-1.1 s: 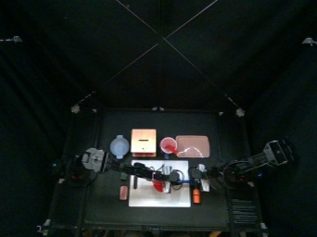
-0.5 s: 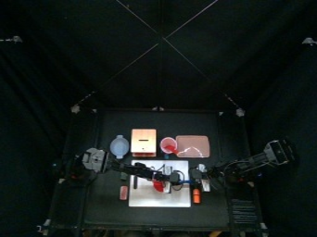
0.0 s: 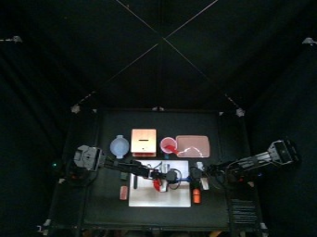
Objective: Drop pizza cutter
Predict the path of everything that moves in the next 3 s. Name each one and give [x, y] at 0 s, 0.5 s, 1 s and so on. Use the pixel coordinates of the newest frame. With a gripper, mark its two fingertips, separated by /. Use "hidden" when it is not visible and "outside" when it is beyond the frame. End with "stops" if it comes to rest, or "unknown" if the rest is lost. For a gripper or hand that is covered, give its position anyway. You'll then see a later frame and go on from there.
pizza cutter with blue handle and red wheel: [176, 181] [173, 178] [172, 177] [173, 175] [174, 174] [174, 172] [175, 171]
left gripper: [176, 179]/[176, 183] [176, 174]/[175, 181] [174, 171]/[173, 181] [169, 170]/[168, 181] [165, 168]/[164, 179] [163, 167]/[162, 177] [161, 166]/[160, 175]
right gripper: [186, 178]/[187, 182] [183, 175]/[184, 178] [180, 174]/[181, 178] [183, 174]/[183, 177] [185, 175]/[184, 178] stops

